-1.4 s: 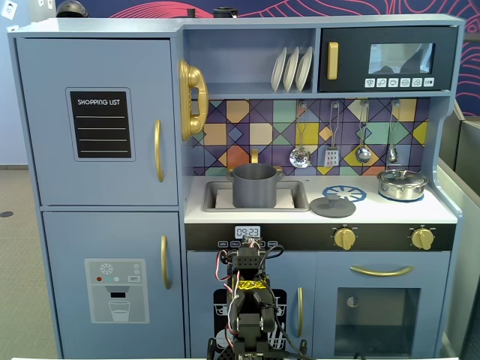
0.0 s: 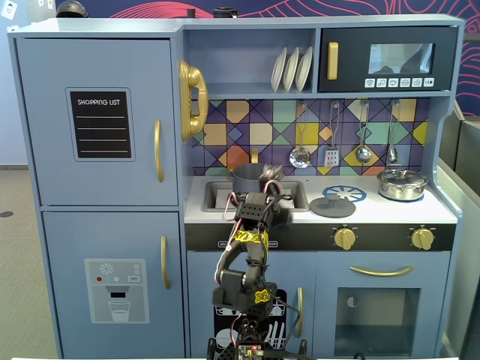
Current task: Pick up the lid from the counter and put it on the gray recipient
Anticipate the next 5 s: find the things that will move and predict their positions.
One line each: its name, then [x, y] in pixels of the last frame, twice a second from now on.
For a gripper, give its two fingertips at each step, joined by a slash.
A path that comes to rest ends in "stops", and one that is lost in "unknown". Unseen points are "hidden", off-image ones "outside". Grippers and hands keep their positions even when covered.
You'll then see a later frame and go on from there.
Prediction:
gray pot lid: [332, 206] [332, 206] [332, 206] [332, 206] [332, 206] [329, 199] [311, 164] [275, 164] [259, 165] [256, 167] [255, 169]
black robot gripper: [273, 210]/[288, 213] [300, 205]/[317, 207] [319, 201]/[338, 202] [327, 200]/[347, 200] [328, 199]/[345, 199] [324, 191]/[333, 192] [306, 156]/[315, 157] [270, 156]/[279, 156] [254, 157]/[263, 157] [251, 159]/[261, 159] [250, 161]/[261, 161]

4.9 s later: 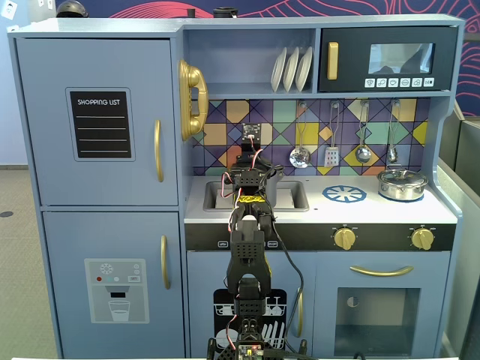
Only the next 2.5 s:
black robot gripper: [250, 160]/[259, 160] [249, 161]/[265, 161] [247, 162]/[264, 162] [247, 186]/[261, 186] [248, 224]/[258, 224] [250, 263]/[254, 263]

